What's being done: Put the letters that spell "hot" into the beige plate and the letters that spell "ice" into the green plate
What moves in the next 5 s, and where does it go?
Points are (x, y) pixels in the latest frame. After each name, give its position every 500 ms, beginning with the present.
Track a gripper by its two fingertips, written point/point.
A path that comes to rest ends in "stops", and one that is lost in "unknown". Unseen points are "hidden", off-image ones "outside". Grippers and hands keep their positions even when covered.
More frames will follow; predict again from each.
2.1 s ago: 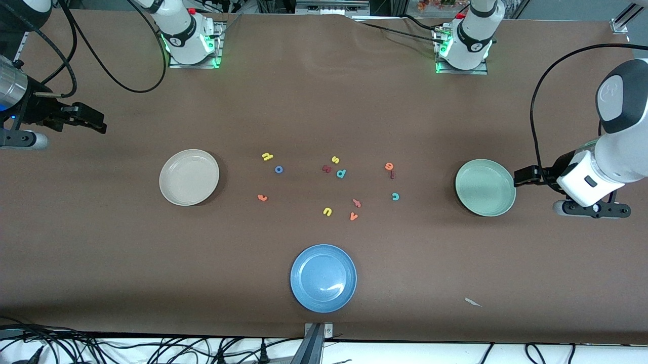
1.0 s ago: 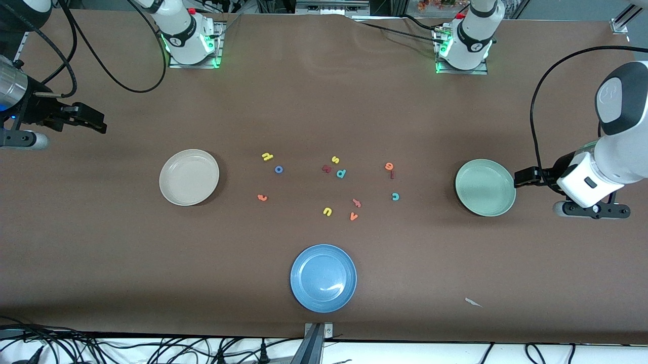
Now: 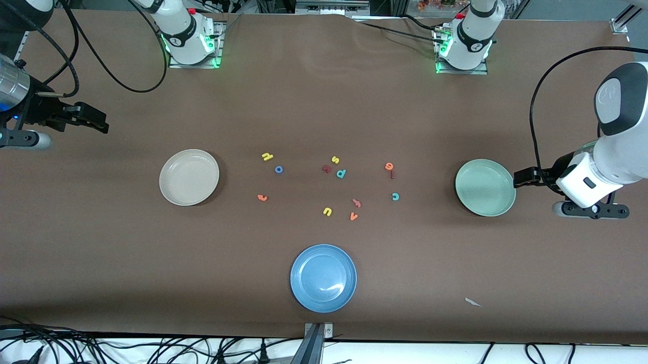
robot's left gripper: (516, 184)/(551, 186) (509, 183)/(545, 186) (473, 174)/(508, 176) (425, 177)/(456, 173) (389, 177)/(415, 171) (381, 172)/(404, 166) (382, 176)/(400, 170) (382, 175)/(399, 170) (381, 173)/(396, 169) (382, 173)/(394, 169) (386, 172)/(389, 171)
robot's right gripper: (66, 128)/(106, 130) (66, 128)/(105, 130) (61, 129)/(100, 130) (74, 132)/(112, 131) (118, 150)/(154, 146) (177, 164)/(209, 161) (218, 162)/(247, 160) (229, 174)/(256, 172) (233, 188)/(260, 185) (236, 198)/(264, 197) (243, 204)/(270, 205)

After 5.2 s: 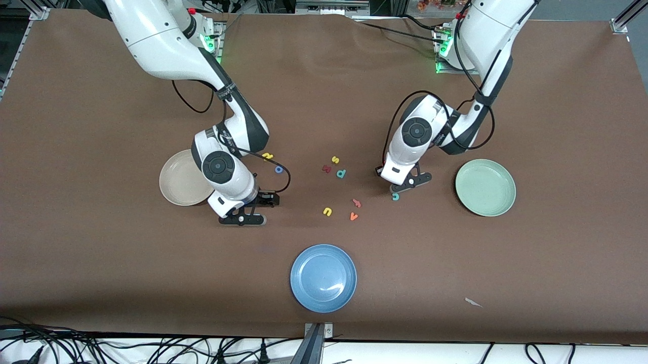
robot's left gripper: (388, 174)/(391, 173) (403, 182)/(405, 181) (451, 176)/(454, 175) (484, 175)/(487, 175) (481, 180)/(485, 180) (473, 181)/(494, 181) (433, 174)/(461, 171) (393, 168)/(418, 162) (377, 165)/(400, 158) (379, 171)/(400, 163) (380, 170)/(396, 164)
robot's right gripper: (245, 205)/(271, 205) (249, 205)/(274, 206) (252, 204)/(273, 205) (254, 202)/(273, 204) (257, 203)/(270, 204) (262, 203)/(265, 203) (264, 202)/(264, 202) (253, 197)/(265, 198) (252, 191)/(270, 192) stops

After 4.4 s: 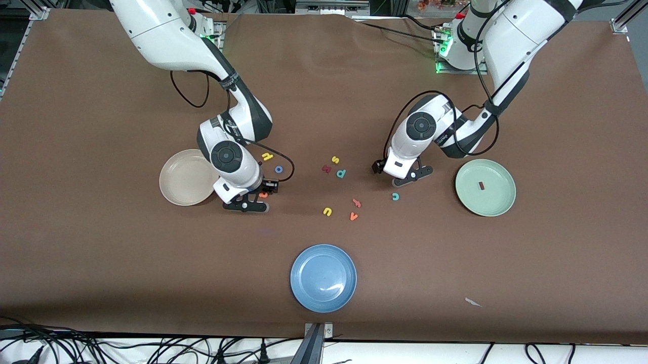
orange letter t: (263, 195) (263, 195) (263, 195) (263, 195) (253, 196) hidden (198, 171) (203, 175) stops
robot's left gripper: (379, 171)/(400, 163) (380, 171)/(397, 164) (377, 168)/(392, 162) (379, 167)/(387, 164) (381, 169)/(388, 166) (397, 184)/(405, 180) (453, 189)/(462, 186) (488, 188)/(497, 186) (472, 193)/(480, 192) (468, 201)/(491, 197) (486, 208)/(516, 201)
robot's right gripper: (252, 191)/(270, 192) (254, 193)/(272, 195) (256, 194)/(271, 195) (259, 194)/(268, 195) (253, 196)/(263, 196) (220, 188)/(230, 187) (193, 171)/(203, 170) (190, 171)/(211, 168) (235, 164)/(257, 164) (263, 171)/(284, 173) (270, 171)/(289, 173)

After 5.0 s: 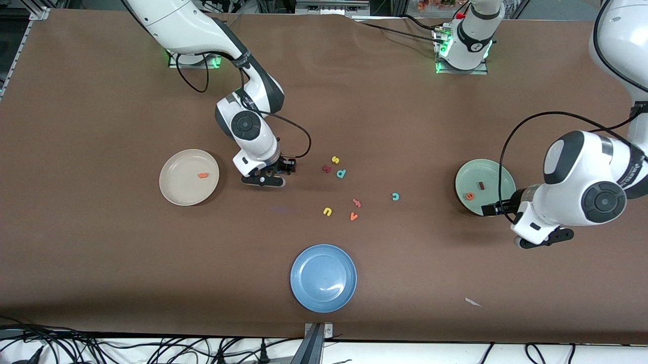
robot's left gripper: (486, 208)/(516, 201) (457, 217)/(486, 207) (418, 227)/(444, 214) (397, 212)/(420, 200) (387, 199)/(408, 191) (388, 200)/(405, 192) (388, 199)/(404, 193) (389, 198)/(401, 193) (391, 197)/(398, 195) (397, 198)/(404, 196) (446, 200)/(454, 198)
robot's right gripper: (270, 171)/(289, 173) (272, 172)/(288, 174) (278, 173)/(286, 174) (260, 175)/(268, 175) (202, 179)/(210, 178) (191, 178)/(214, 175) (218, 170)/(243, 169) (250, 163)/(273, 164) (252, 163)/(275, 163) (256, 159)/(279, 158) (255, 161)/(278, 158)

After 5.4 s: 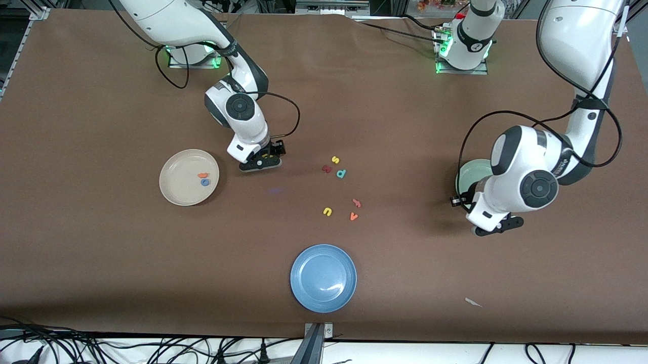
robot's left gripper: (457, 199)/(464, 197) (491, 191)/(499, 190) (511, 181)/(519, 181) (500, 185)/(507, 185) (498, 187)/(519, 187) (522, 184)/(554, 185) (535, 183)/(573, 186) stops
robot's right gripper: (255, 161)/(278, 158) (260, 162)/(275, 159) (261, 162)/(273, 160) (263, 162)/(272, 160) (262, 163)/(271, 161) (228, 170)/(238, 168) (186, 178)/(198, 175) (172, 181)/(200, 172) (150, 176)/(183, 170) (106, 153)/(143, 153) (99, 150)/(136, 150)

